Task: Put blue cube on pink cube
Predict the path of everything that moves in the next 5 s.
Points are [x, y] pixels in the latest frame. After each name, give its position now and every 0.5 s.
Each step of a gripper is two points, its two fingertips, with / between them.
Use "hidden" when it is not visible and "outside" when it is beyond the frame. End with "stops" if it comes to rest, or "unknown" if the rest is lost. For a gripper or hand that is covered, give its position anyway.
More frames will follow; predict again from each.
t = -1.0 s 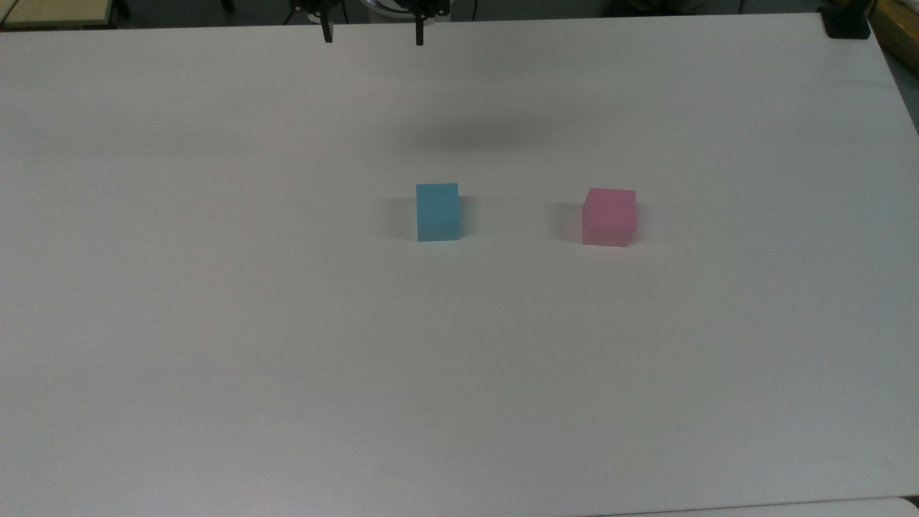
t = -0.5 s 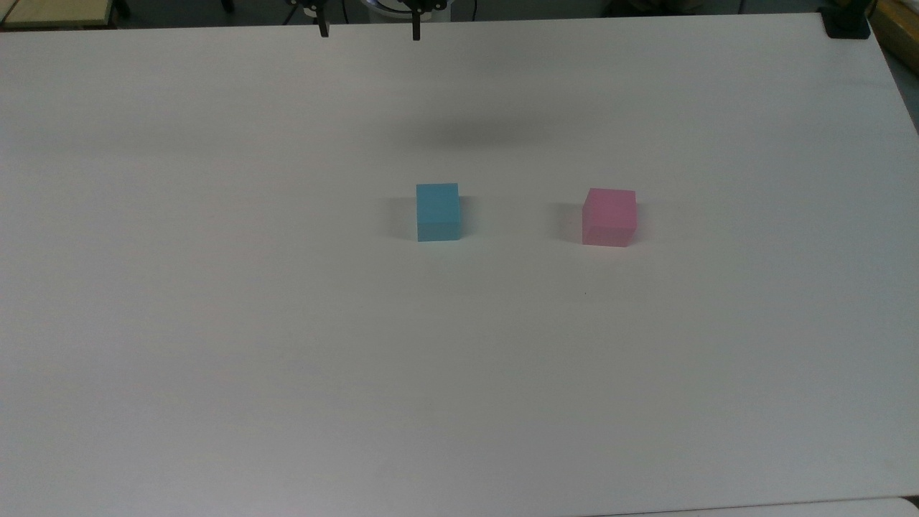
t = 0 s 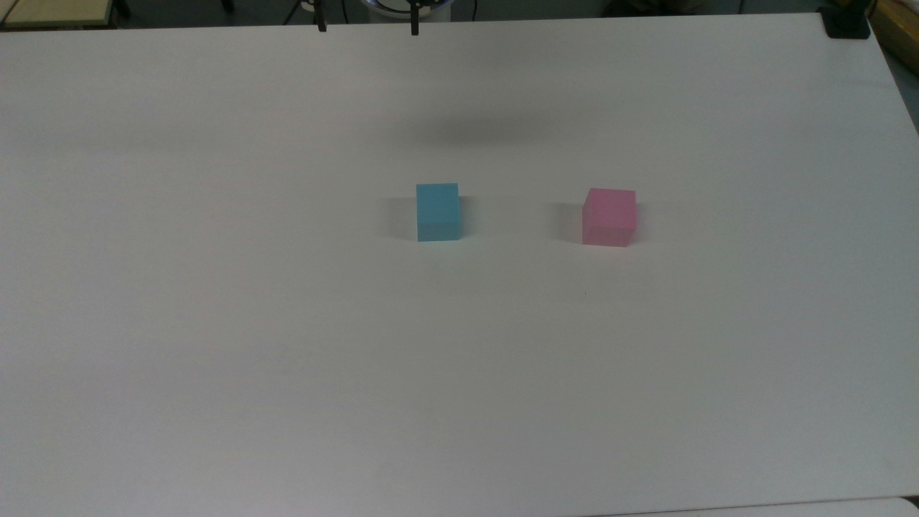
blue cube: [438, 211] [438, 211] [438, 211] [438, 211] [438, 211] [438, 211] [438, 211] [434, 210] [415, 133] [427, 89] [547, 98]
gripper: [328, 30]/[411, 33] [331, 34]/[413, 36] [346, 60]/[426, 60] [372, 124]/[444, 122] [398, 182]/[462, 180] [407, 203]/[469, 201] [412, 220]/[464, 219] [418, 220]/[456, 219] [390, 141]/[437, 140] [387, 97]/[438, 96] [507, 99]/[556, 97]

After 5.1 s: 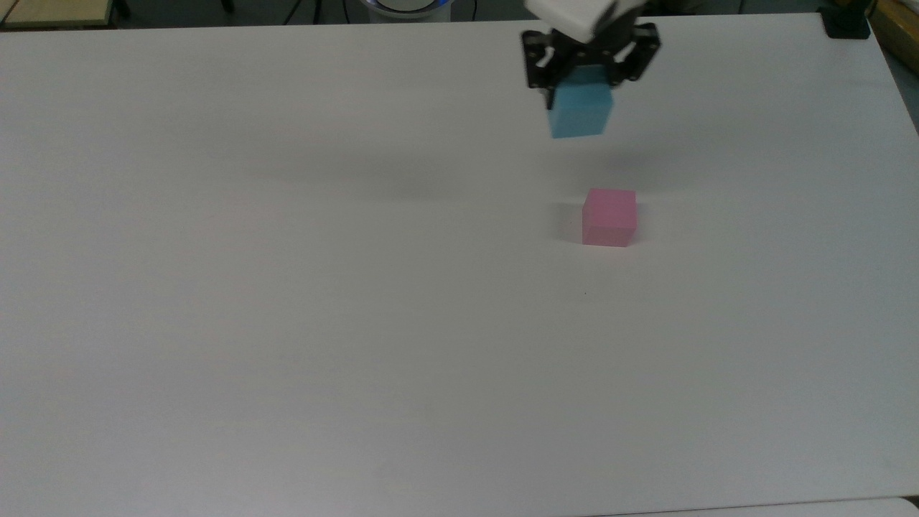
blue cube: [582, 101] [643, 133] [637, 180] [621, 192] stops
gripper: [548, 106]/[596, 104] [618, 137]/[664, 138] [616, 185]/[658, 188] [600, 198]/[640, 201] [592, 200]/[645, 206] [592, 185]/[658, 191] [577, 87]/[651, 93] [507, 21]/[587, 23] [312, 9]/[397, 13] [274, 10]/[358, 17] [267, 9]/[351, 17]

